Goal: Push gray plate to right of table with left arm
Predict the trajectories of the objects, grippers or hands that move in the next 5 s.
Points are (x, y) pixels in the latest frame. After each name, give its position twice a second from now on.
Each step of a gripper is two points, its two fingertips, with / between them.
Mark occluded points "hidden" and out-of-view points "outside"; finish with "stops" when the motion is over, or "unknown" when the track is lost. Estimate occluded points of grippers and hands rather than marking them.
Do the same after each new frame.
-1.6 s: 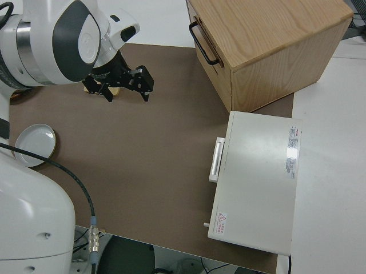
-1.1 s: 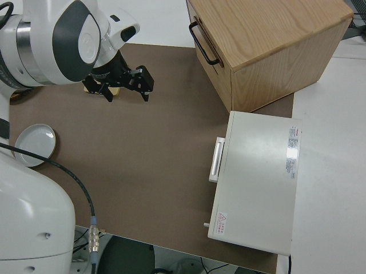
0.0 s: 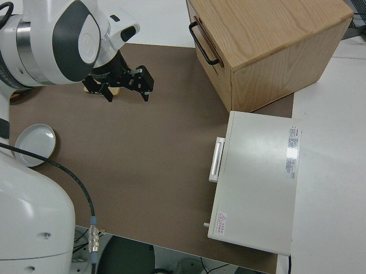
gray plate: (35, 145) (35, 145) (35, 145) (35, 145) (35, 145) (35, 145) (36, 145) (37, 145) (48, 145) (62, 145) (75, 144)
left gripper: outside outside outside (19, 141)/(14, 145) (26, 143)/(20, 147) (29, 144)/(23, 147) (27, 144)/(23, 146) (25, 143)/(23, 145) (35, 144)/(33, 146) (47, 146)/(45, 147) (60, 147)/(58, 149)

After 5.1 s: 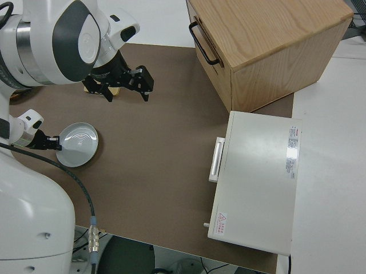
gray plate: (77, 144) (92, 144) (108, 143) (116, 144) (129, 146) (143, 148) (148, 148) (152, 148) stops
left gripper: (61, 147)/(59, 149) (76, 148)/(74, 150) (91, 149)/(89, 151) (99, 150)/(97, 151) (112, 153)/(110, 154) (126, 156)/(124, 157) (131, 155)/(129, 157) (128, 149)/(123, 151) (111, 131)/(97, 135) (94, 112)/(71, 118) outside

